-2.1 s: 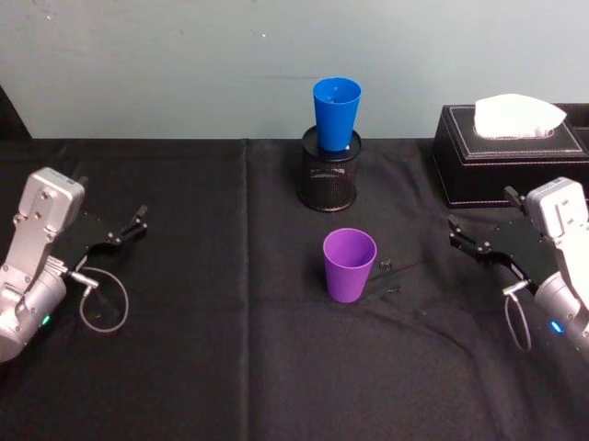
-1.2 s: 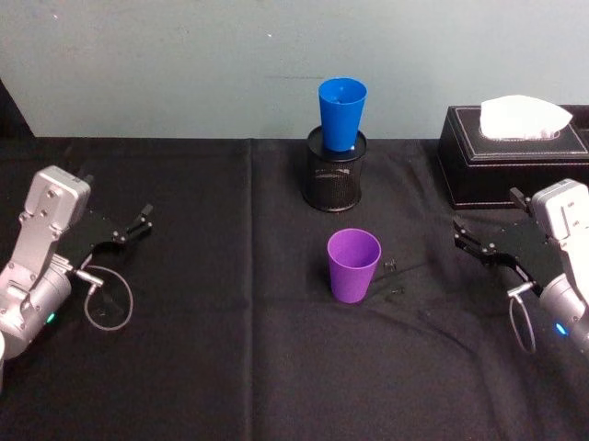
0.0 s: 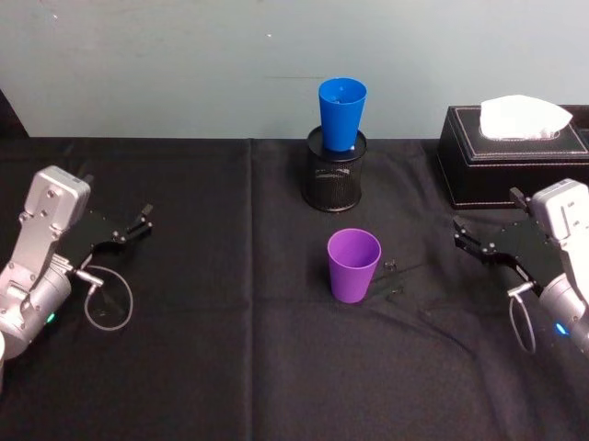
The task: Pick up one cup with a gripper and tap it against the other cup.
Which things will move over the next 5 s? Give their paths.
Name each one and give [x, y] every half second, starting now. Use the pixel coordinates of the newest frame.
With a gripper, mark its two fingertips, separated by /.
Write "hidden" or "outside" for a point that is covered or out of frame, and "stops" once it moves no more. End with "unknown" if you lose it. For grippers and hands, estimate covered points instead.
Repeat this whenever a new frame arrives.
purple plastic cup: [350, 265] [350, 265] [350, 265] [350, 265] [350, 265] [350, 265] [349, 265] [347, 265] [347, 263] [350, 244] [357, 217]
robot's right gripper: [462, 262]/[514, 235] [457, 259]/[510, 229] [411, 334]/[450, 288] [373, 348]/[408, 302] [355, 337]/[390, 297] [342, 320]/[378, 284] [337, 320]/[372, 283] [340, 316]/[368, 286] [341, 314]/[367, 287] [349, 289]/[375, 264] [351, 260]/[378, 234]

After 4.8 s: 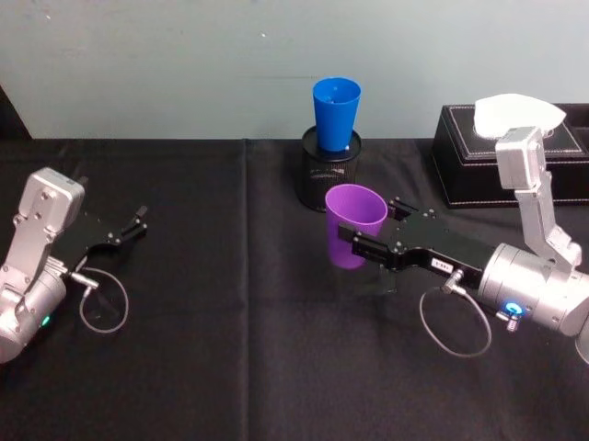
purple plastic cup: [354, 224] [361, 203] [361, 198] stops
robot's right gripper: [350, 270]/[376, 244] [353, 249]/[380, 223] stops

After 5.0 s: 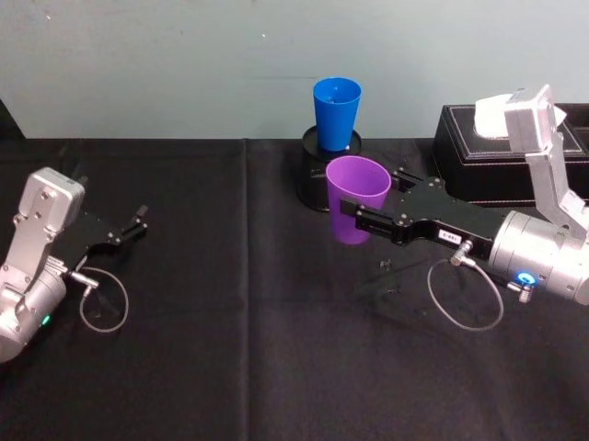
purple plastic cup: [356, 198] [356, 198] [351, 189] [341, 163] [335, 150] [335, 141] [338, 137] [339, 130] [340, 125] stops
robot's right gripper: [352, 246]/[379, 219] [352, 246]/[379, 219] [346, 234]/[373, 209] [336, 205]/[365, 184] [329, 190]/[358, 173] [328, 180]/[358, 164] [328, 174]/[357, 159] [329, 167]/[358, 153] stops

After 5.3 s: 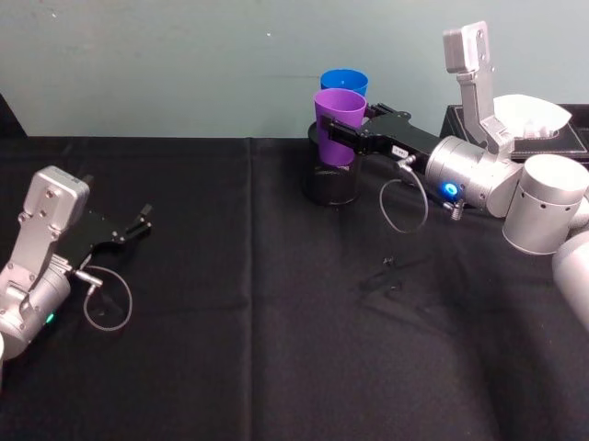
purple plastic cup: [339, 125] [339, 125] [334, 125] [334, 125] [334, 125] [334, 127] [333, 129] [345, 161] [359, 200] [366, 243] [361, 262]
robot's right gripper: [329, 162]/[358, 149] [329, 162]/[358, 149] [329, 162]/[358, 149] [329, 162]/[358, 149] [329, 162]/[358, 149] [329, 162]/[358, 149] [328, 164]/[357, 151] [331, 196]/[359, 180] [349, 243]/[376, 219] [358, 298]/[385, 269] [353, 312]/[380, 284]

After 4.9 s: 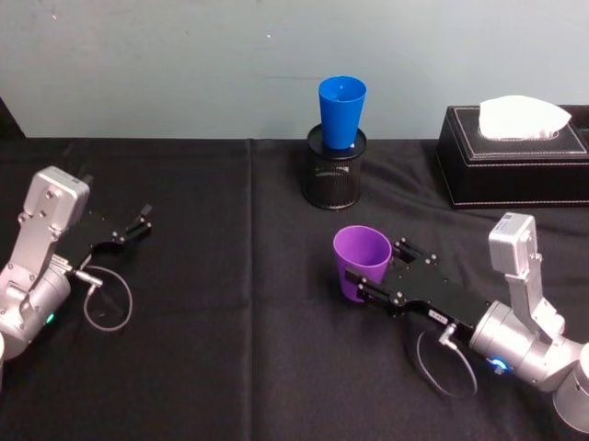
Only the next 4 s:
robot's right gripper: [353, 313]/[379, 283] [351, 312]/[378, 284] [350, 311]/[377, 285] [350, 311]/[378, 284] [348, 307]/[385, 271] [401, 243]/[451, 219] [460, 258]/[516, 249] stops

